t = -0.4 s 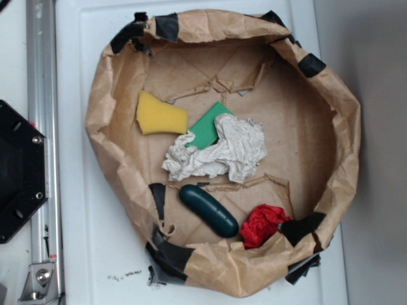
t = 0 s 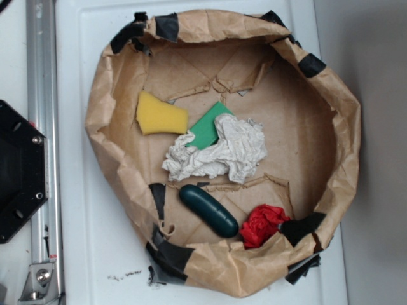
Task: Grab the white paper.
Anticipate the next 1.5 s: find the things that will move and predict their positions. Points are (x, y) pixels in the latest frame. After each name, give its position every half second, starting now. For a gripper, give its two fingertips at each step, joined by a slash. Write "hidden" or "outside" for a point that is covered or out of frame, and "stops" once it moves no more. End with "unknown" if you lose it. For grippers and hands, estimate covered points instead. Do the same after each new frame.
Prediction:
crumpled white paper: (219, 151) (219, 151) (216, 155) (204, 169)
black robot gripper: outside (178, 198)/(205, 173) (221, 175)/(234, 144) (226, 171)/(231, 147)

